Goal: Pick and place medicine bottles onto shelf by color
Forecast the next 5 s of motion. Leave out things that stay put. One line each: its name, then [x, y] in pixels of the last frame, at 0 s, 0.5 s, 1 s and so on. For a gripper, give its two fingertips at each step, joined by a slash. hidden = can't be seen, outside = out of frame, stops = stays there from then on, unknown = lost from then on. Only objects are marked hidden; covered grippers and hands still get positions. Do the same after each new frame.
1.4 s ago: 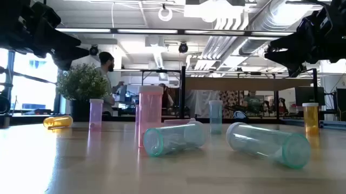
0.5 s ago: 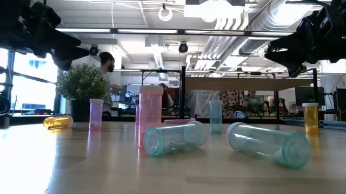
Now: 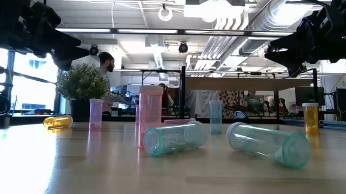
amber pill bottle: [311, 119] [311, 119] [311, 119] [311, 119] [311, 119] [311, 119] [311, 119] [311, 119] [311, 119] [311, 119] [296, 99]
robot's right gripper: [270, 46]/[265, 57] [270, 46]/[265, 57] [270, 46]/[265, 57] [269, 45]/[265, 58] [273, 17]/[271, 33] [289, 22]/[295, 34] [305, 51]/[314, 58] [306, 80]/[315, 86] [305, 95]/[314, 98] [309, 108]/[318, 109] [309, 109]/[314, 110]

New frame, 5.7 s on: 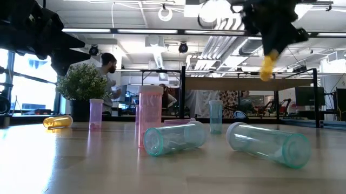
amber pill bottle: [269, 65] [264, 48] [262, 39] [265, 59] [267, 66] [269, 69] [268, 73] [267, 76] stops
robot's right gripper: [265, 52]/[270, 56] [247, 22]/[252, 24] [263, 38]/[268, 39] [264, 58]/[268, 58] [267, 62]/[272, 63] [266, 65]/[271, 65] [265, 69]/[270, 69] [264, 72]/[270, 71] stops

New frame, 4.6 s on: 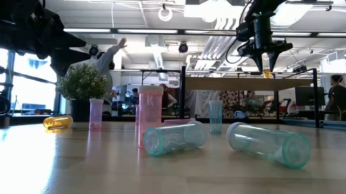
robot's left gripper: [91, 57]/[86, 46] [91, 57]/[86, 46] [94, 48]/[92, 36] [94, 28]/[91, 15] [109, 29]/[107, 24] [129, 56]/[128, 53] [142, 78]/[142, 76] [142, 97]/[143, 96] [140, 104]/[141, 104] [140, 107]/[142, 107] [140, 107]/[141, 107]
robot's right gripper: [263, 73]/[272, 72] [263, 71]/[272, 70] [245, 47]/[254, 48] [226, 20]/[234, 25] [223, 15]/[231, 20] [228, 14]/[235, 18] stops

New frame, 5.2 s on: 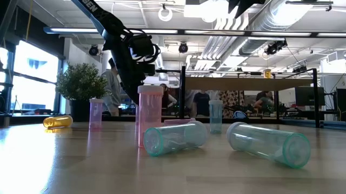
purple pill bottle: [139, 115] [136, 93] [162, 46] [182, 37] [193, 54] [194, 69] [195, 73] stops
robot's left gripper: [140, 107]/[141, 107] [138, 83]/[138, 83] [162, 35]/[164, 33] [180, 32]/[183, 30] [191, 50]/[194, 48] [191, 64]/[194, 62] [192, 66]/[195, 65] stops
robot's right gripper: [229, 15]/[235, 19] [229, 15]/[235, 19] [230, 16]/[236, 19] [227, 15]/[233, 18] [229, 16]/[235, 19] [229, 16]/[235, 19] [226, 20]/[232, 22] stops

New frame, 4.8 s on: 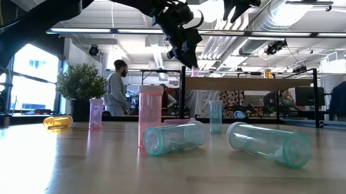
robot's left gripper: [191, 68]/[195, 67] [190, 68]/[195, 67] [193, 65]/[198, 64] [189, 53]/[194, 53] [179, 36]/[182, 31] [179, 35]/[180, 28] [155, 39]/[157, 30] [136, 28]/[135, 16] [120, 25]/[118, 10] stops
robot's right gripper: [225, 21]/[231, 23] [225, 21]/[231, 23] [225, 21]/[231, 23] [224, 21]/[231, 23] [225, 14]/[230, 18] [223, 8]/[228, 12] [237, 33]/[243, 37] [238, 33]/[245, 43] [224, 37]/[232, 52] [209, 41]/[217, 54] [208, 87]/[220, 95]

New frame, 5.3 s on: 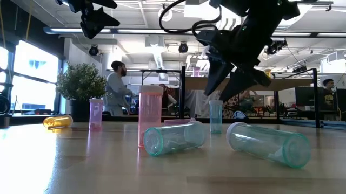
blue pill bottle: [216, 117] [216, 117] [215, 116] [208, 93] [208, 47] [231, 47] [248, 58] [252, 73] [248, 75] stops
robot's left gripper: [119, 24]/[117, 9] [119, 24]/[116, 9] [119, 25]/[116, 9] [119, 25]/[117, 9] [120, 25]/[117, 10] [127, 25]/[128, 17] [125, 27]/[129, 21] [123, 28]/[128, 23] [123, 31]/[128, 26] stops
robot's right gripper: [209, 96]/[221, 102] [212, 107]/[223, 112] [214, 108]/[221, 111] [205, 81]/[211, 85] [208, 40]/[212, 44] [231, 44]/[235, 46] [251, 57]/[255, 57] [250, 70]/[254, 70] [245, 74]/[250, 74] [245, 71]/[251, 71] [247, 74]/[253, 74]

